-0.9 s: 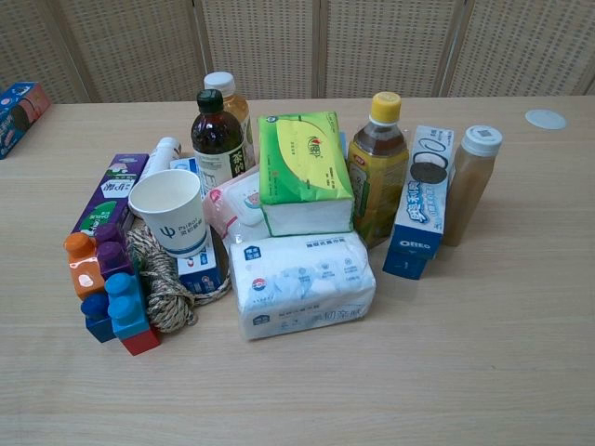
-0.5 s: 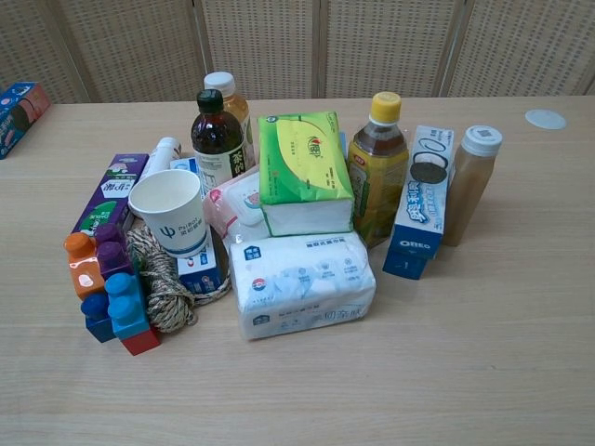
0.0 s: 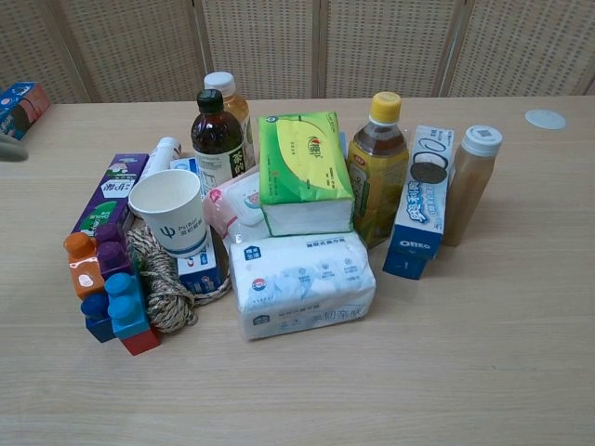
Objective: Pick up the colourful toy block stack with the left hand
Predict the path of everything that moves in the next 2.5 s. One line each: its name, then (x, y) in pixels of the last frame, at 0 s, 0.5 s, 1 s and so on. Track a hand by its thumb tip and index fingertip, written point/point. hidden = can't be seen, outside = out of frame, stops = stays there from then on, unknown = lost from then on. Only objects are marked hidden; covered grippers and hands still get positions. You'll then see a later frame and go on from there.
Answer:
colourful toy block stack: (111, 287) (111, 287) (111, 287) (109, 288) (78, 242) (50, 109)
left robot hand: (0, 218)/(27, 155) (0, 275)/(107, 208) (39, 295)/(140, 223) (70, 300)/(134, 246) (41, 254)/(91, 203) outside

